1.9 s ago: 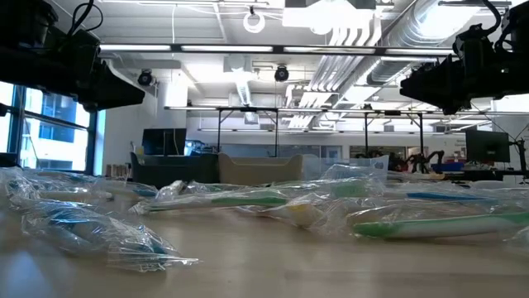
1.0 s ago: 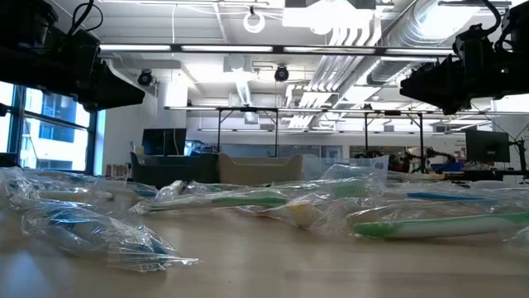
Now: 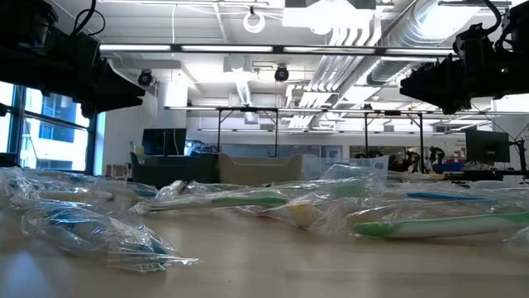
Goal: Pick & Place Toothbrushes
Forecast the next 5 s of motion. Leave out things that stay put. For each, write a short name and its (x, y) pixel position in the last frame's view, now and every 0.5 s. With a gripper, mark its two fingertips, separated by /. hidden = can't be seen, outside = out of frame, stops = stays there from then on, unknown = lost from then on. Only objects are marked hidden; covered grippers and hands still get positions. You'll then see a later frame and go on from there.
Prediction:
wrapped white and pink toothbrush: (395, 190) (395, 190) (395, 190) (395, 190) (395, 190) (395, 190) (395, 190) (395, 190) (395, 190) (395, 190) (365, 155)
robot's left gripper: (143, 104)/(145, 96) (142, 104)/(145, 96) (142, 104)/(145, 96) (145, 92)/(147, 84) (144, 90)/(147, 82) (144, 90)/(147, 83) (144, 90)/(147, 83) (144, 90)/(147, 83) (144, 92)/(147, 85) stops
robot's right gripper: (400, 87)/(400, 94) (400, 87)/(400, 94) (400, 78)/(400, 86) (399, 65)/(399, 72) (378, 92)/(381, 96) (367, 142)/(370, 142) (374, 172)/(375, 172) (382, 194)/(382, 192) (385, 200)/(385, 199) (383, 198)/(383, 197) (374, 184)/(374, 184)

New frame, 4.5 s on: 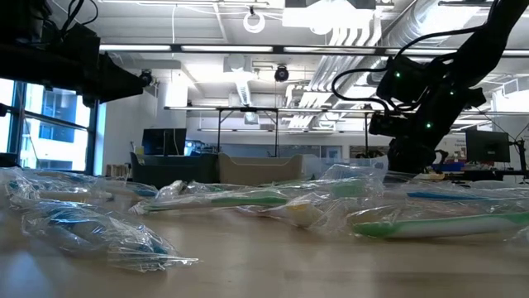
wrapped white and pink toothbrush: (395, 190) (365, 155) (335, 120) (305, 85) (277, 85) (269, 82) stops
robot's left gripper: (144, 91)/(147, 85) (144, 94)/(147, 88) (145, 90)/(147, 83) (152, 70)/(151, 63) (167, 75)/(166, 68) (197, 74)/(199, 67) (238, 76)/(239, 67) (247, 71)/(248, 63) (253, 63)/(255, 55) (262, 68)/(264, 59) (272, 68)/(273, 58)
robot's right gripper: (383, 198)/(383, 197) (374, 184)/(374, 184) (336, 124)/(336, 124) (308, 96)/(308, 96) (280, 94)/(280, 94) (272, 89)/(272, 89) (273, 91)/(273, 91) (274, 86)/(274, 86) stops

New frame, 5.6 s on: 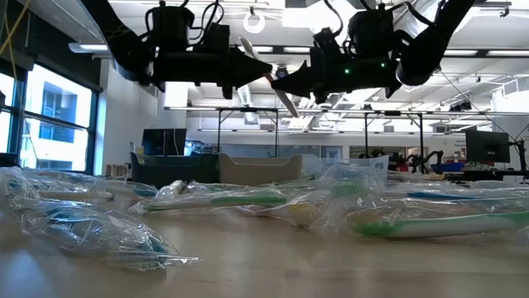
wrapped white and pink toothbrush: (269, 78) (269, 80) (269, 81) (269, 82) (265, 79) (239, 91) (205, 98) (177, 104) (173, 117) (169, 130) (166, 138)
robot's left gripper: (272, 68)/(273, 66) (272, 72)/(272, 71) (272, 74)/(272, 72) (272, 74)/(272, 72) (270, 71)/(270, 70) (246, 88)/(247, 87) (196, 80)/(197, 79) (181, 98)/(182, 97) (180, 124)/(181, 124) (169, 136)/(170, 136) (167, 136)/(172, 137)
robot's right gripper: (273, 87)/(273, 87) (271, 83)/(273, 87) (279, 84)/(282, 91) (291, 91)/(295, 95) (295, 102)/(299, 106) (300, 110)/(300, 110) (317, 108)/(317, 108) stops

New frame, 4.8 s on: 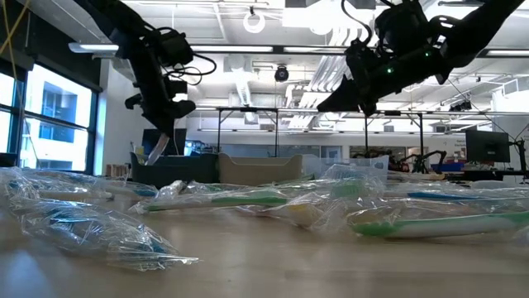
robot's left gripper: (169, 136)/(171, 136) (167, 134)/(177, 136) (183, 129)/(187, 130) (207, 122)/(207, 122) (205, 98)/(205, 98) (187, 59)/(187, 59) (182, 68)/(182, 68) (182, 66)/(182, 66) (180, 72)/(180, 72) stops
robot's right gripper: (317, 110)/(318, 110) (318, 111)/(318, 111) (320, 115)/(320, 115) (320, 117)/(320, 117) (319, 113)/(319, 113) (316, 108)/(316, 108) (311, 92)/(311, 92) (323, 50)/(323, 50) (326, 31)/(326, 31) (336, 71)/(336, 71) (333, 57)/(333, 57)

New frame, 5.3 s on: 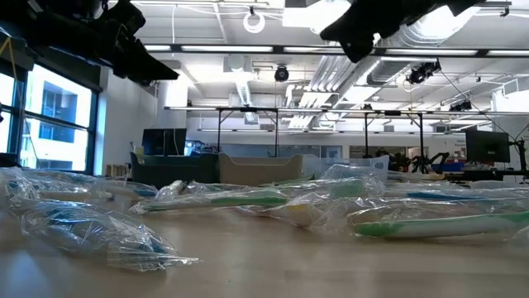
wrapped pink toothbrush with yellow bristles: (341, 207) (341, 207) (341, 207) (341, 207) (341, 207) (341, 207) (341, 207) (333, 196) (323, 149) (327, 96) (336, 73)
robot's right gripper: (320, 37)/(320, 38) (296, 94)/(296, 94) (304, 159)/(300, 162) (311, 171)/(308, 176) (319, 202)/(315, 204) (314, 200)/(312, 201) (313, 201)/(313, 201) (311, 195)/(311, 196) (298, 136)/(297, 137) (298, 69)/(298, 70) (311, 58)/(311, 59)

